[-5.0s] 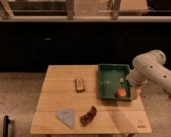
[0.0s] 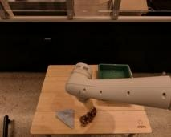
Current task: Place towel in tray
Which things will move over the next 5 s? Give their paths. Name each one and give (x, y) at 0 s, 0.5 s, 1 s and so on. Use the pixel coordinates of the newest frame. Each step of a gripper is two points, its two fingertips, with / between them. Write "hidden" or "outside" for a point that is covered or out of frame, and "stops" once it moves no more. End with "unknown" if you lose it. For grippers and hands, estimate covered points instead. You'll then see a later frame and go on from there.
robot's right gripper: (89, 108)/(77, 90) (84, 108)/(71, 91) (81, 108)/(68, 91) (79, 107)/(66, 91) (78, 107)/(65, 91) (77, 107)/(64, 92) (76, 108)/(64, 93) (75, 106)/(63, 91) (74, 107)/(62, 92) stops

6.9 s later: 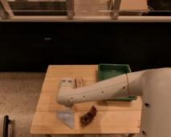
folded gray towel: (67, 117) (66, 116) (66, 116) (65, 115) (64, 114) stops
robot's right gripper: (73, 110)/(60, 96) (71, 114)/(57, 101) (68, 119)/(54, 106) (68, 124)/(55, 111) (68, 123)/(57, 112) (65, 119)/(62, 116) (65, 116)/(63, 114) (68, 121)/(58, 111) (70, 122)/(56, 109) (70, 122)/(56, 108) (68, 120)/(55, 107)

